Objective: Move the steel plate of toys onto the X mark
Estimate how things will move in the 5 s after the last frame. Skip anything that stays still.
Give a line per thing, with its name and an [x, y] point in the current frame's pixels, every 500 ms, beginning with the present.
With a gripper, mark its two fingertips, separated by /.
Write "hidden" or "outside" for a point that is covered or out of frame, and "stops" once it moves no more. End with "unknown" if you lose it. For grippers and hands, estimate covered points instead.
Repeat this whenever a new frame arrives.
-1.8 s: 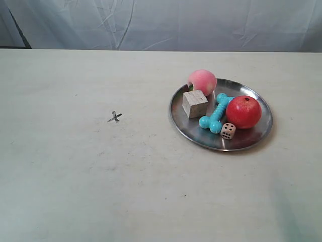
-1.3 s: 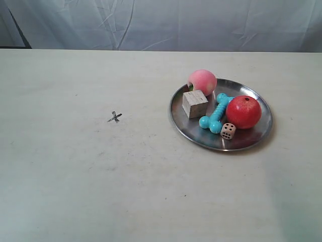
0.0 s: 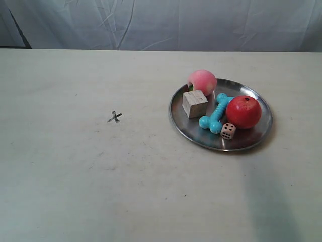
robot's left gripper: outside outside [130, 72]/[130, 72] [160, 69]/[160, 69] [166, 92]/[166, 91] [147, 99]/[161, 93] [161, 108]/[177, 102] [162, 110]/[178, 103] [171, 113]/[186, 105] [172, 112]/[183, 106] [171, 109]/[173, 108]
robot's right gripper: outside [272, 60]/[272, 61] [280, 83]/[280, 83] [272, 90]/[281, 94] [274, 100]/[289, 108] [274, 100]/[287, 108] [275, 101]/[288, 109] [275, 101]/[288, 109] [268, 111]/[280, 120] [256, 110]/[266, 120] [256, 118]/[257, 119]

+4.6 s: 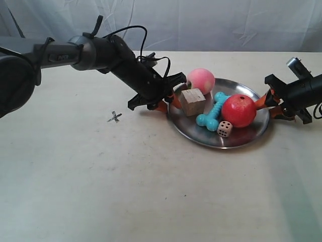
round steel plate: [218, 113] [217, 115] [216, 116] [214, 108] [195, 109] [175, 108] [147, 98] [116, 116] [111, 119] [106, 122] [103, 124]
pink toy peach: [200, 82] [200, 82] [199, 83] [200, 73] [184, 73] [166, 70] [137, 61] [105, 78] [100, 82] [95, 86] [92, 89]
wooden cube: [193, 102] [191, 102] [190, 103] [189, 93] [171, 94] [151, 92] [121, 84] [90, 104] [85, 107] [80, 110] [78, 113]
turquoise toy bone: [215, 111] [214, 112] [212, 113] [210, 105] [192, 106] [172, 105] [144, 96] [114, 114] [109, 117] [104, 121] [101, 123]
red toy apple: [239, 110] [237, 112] [236, 114] [234, 107] [216, 108] [195, 107] [167, 97] [137, 113] [131, 117] [125, 120] [121, 122]
small wooden die: [224, 129] [222, 130] [220, 131] [218, 125] [198, 126] [177, 126] [149, 117] [121, 136] [115, 139] [108, 142] [105, 144]
robot's left gripper: [172, 112]/[183, 106] [171, 109]/[173, 108] [171, 111]/[172, 111] [171, 101]/[172, 101] [146, 100]/[149, 100] [129, 102]/[131, 101] [96, 94]/[100, 93] [64, 115]/[68, 114] [56, 113]/[60, 112] [55, 124]/[59, 123] [50, 124]/[65, 122]
robot's right gripper: [253, 111]/[264, 120] [256, 118]/[257, 119] [257, 118]/[258, 119] [260, 112]/[261, 112] [238, 115]/[239, 116] [222, 117]/[223, 118] [194, 103]/[196, 104] [167, 116]/[168, 116] [153, 113]/[155, 114] [152, 122]/[154, 122] [140, 121]/[155, 127]

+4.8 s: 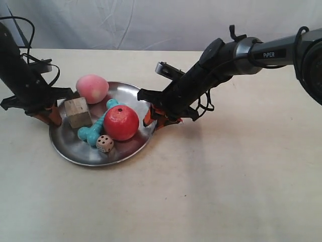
robot's left gripper: [52, 123]/[59, 122] [40, 125]/[56, 123] [26, 106]/[42, 105] [11, 41]/[12, 41] outside outside outside outside outside outside outside
robot's right gripper: [144, 123]/[154, 126] [140, 122]/[155, 127] [155, 117]/[171, 119] [185, 90]/[185, 90] [231, 79]/[231, 79] [284, 29]/[284, 29] outside outside outside stops

